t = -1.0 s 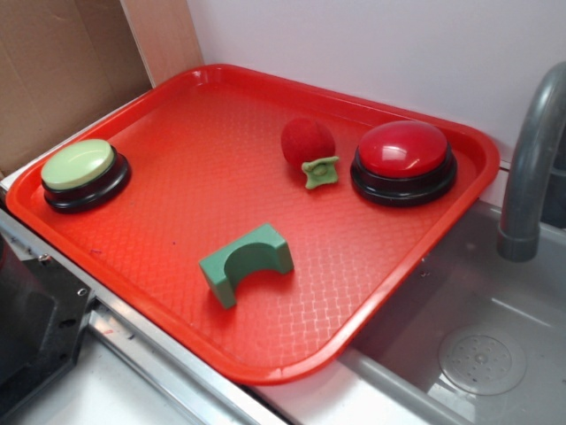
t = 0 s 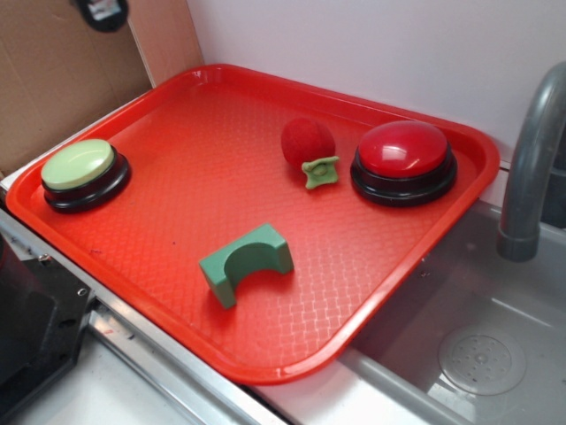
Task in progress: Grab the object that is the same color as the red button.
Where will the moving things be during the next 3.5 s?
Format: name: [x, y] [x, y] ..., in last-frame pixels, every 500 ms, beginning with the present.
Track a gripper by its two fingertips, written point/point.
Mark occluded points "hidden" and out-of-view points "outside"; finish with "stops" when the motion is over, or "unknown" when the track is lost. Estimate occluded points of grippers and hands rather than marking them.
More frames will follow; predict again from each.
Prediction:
red plush strawberry with green stem: [310, 151] [310, 151] [310, 151] [316, 152] [321, 154] [321, 155] [314, 152] [272, 104]
robot's right gripper: outside/[122, 26] [196, 14]/[221, 53] [263, 67]/[280, 106] [308, 117]/[320, 154] [320, 133]/[330, 166] [322, 137]/[331, 164] [307, 138]/[318, 163] [249, 78]/[267, 98]

